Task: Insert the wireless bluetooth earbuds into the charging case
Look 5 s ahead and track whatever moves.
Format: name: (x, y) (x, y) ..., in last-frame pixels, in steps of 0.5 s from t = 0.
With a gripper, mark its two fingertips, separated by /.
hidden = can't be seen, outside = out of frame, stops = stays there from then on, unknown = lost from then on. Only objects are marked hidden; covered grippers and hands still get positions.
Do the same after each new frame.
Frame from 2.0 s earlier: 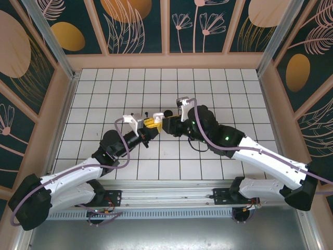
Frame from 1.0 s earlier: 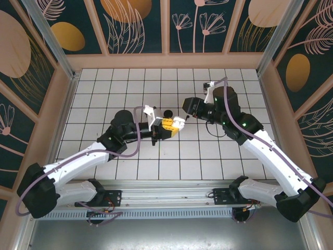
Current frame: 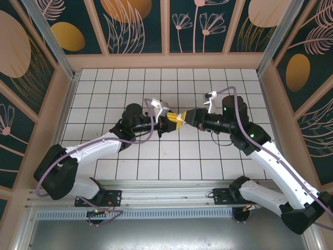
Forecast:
white charging case: (180, 118) (172, 112) (150, 107) hidden hidden (114, 110) hidden hidden hidden hidden (114, 110)
robot's left gripper: (181, 119)/(181, 121) (173, 116)/(174, 117) (149, 106)/(150, 106) (127, 103)/(129, 102) (115, 108)/(117, 108) (107, 110)/(115, 107) (108, 107)/(118, 103) (119, 110)/(128, 107) (121, 111)/(129, 109) (138, 108)/(146, 110) (155, 107)/(162, 114)
robot's right gripper: (182, 116)/(185, 118) (186, 119)/(190, 121) (186, 124)/(191, 126) (186, 126)/(191, 128) (179, 124)/(185, 126) (167, 109)/(176, 111) (163, 111)/(173, 111) (162, 115)/(172, 112) (162, 116)/(170, 114) (163, 106)/(170, 108) (162, 101)/(169, 104)

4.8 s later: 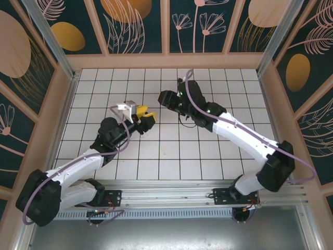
round black charging case: hidden hidden hidden (164, 105) (167, 110) (166, 111) (167, 112) (168, 115) (166, 115) stops
robot's left gripper: (147, 107)/(155, 113) (159, 106)/(165, 112) (166, 107)/(168, 109) (162, 105)/(163, 107) (166, 111)/(166, 113) (166, 113)/(166, 115) (167, 111)/(167, 118) (164, 111)/(165, 118) (166, 114)/(166, 116) stops
robot's right gripper: (161, 97)/(169, 100) (163, 104)/(170, 108) (163, 103)/(169, 108) (182, 99)/(191, 101) (173, 107)/(179, 105) (169, 110)/(171, 108) (171, 111)/(171, 110) (172, 113)/(173, 112) (169, 114)/(170, 113) (169, 112)/(170, 111) (169, 112)/(171, 110)

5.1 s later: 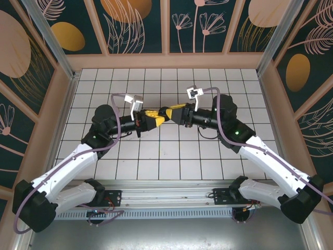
round black charging case: (164, 114) (156, 119) (148, 124) (139, 130) (137, 133) stops
robot's left gripper: (163, 117)/(163, 117) (155, 120)/(155, 120) (146, 127)/(146, 127) (138, 134)/(138, 135) (135, 136)/(136, 136) stops
robot's right gripper: (167, 111)/(170, 109) (166, 109)/(170, 108) (175, 104)/(180, 105) (149, 100)/(153, 101) (139, 102)/(144, 103) (140, 107)/(145, 107) (142, 112)/(148, 112) (145, 114)/(150, 114) (147, 115)/(149, 115) (149, 119)/(155, 120) (144, 114)/(151, 116)

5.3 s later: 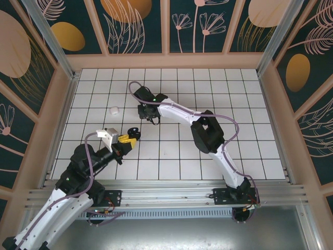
round black charging case: (134, 134) (135, 134) (135, 134) (138, 134) (143, 134) (149, 134) (153, 132) hidden hidden hidden (151, 127)
robot's left gripper: (133, 138)/(133, 138) (134, 138)/(135, 138) (134, 137)/(135, 138) (134, 137)/(134, 137) (135, 137)/(135, 137) (144, 139)/(144, 139) (153, 135)/(153, 136) (153, 132)/(154, 132) stops
robot's right gripper: (143, 114)/(149, 114) (145, 114)/(150, 112) (145, 120)/(150, 117) (147, 120)/(150, 118) (149, 120)/(150, 119) (153, 103)/(155, 102) (158, 111)/(159, 110) (150, 118)/(152, 117) (150, 121)/(151, 120) (150, 123)/(151, 121) (147, 127)/(150, 123)

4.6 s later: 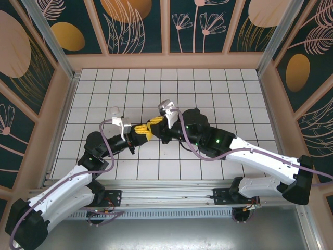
robot's right gripper: (149, 124)/(151, 122) (145, 126)/(150, 122) (144, 126)/(151, 120) (149, 119)/(156, 114) (186, 103)/(193, 104) (194, 114)/(198, 116) (189, 116)/(194, 118) (186, 116)/(191, 117) (185, 115)/(189, 116) (184, 116)/(188, 116) (183, 118)/(188, 119)

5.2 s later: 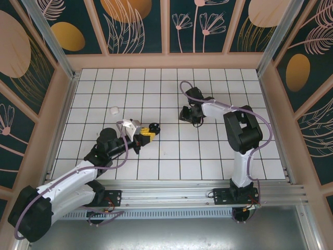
round black charging case: (154, 129) (154, 129) (154, 130) (154, 129) (157, 127) (162, 125) (167, 122) (171, 119) (170, 115) stops
black earbud: (152, 130) (152, 130) (152, 131) (153, 130) (155, 128) (161, 126) (166, 123) (169, 120) (169, 117) stops
black earbud: hidden (186, 118) (186, 118) (186, 118) (185, 119) (183, 119) (181, 120) (180, 121) hidden hidden hidden
robot's left gripper: (152, 132)/(153, 132) (152, 132)/(152, 132) (152, 132)/(153, 133) (153, 132)/(153, 132) (153, 131)/(153, 132) (153, 132)/(153, 132) (164, 128)/(164, 128) (168, 121)/(169, 121) stops
robot's right gripper: (182, 119)/(187, 120) (183, 116)/(188, 118) (184, 116)/(189, 117) (184, 118)/(189, 118) (186, 118)/(188, 118) (187, 108)/(189, 109) (182, 105)/(184, 105) (182, 113)/(184, 113) (180, 113)/(182, 113) (178, 110)/(180, 111) (175, 111)/(177, 111)

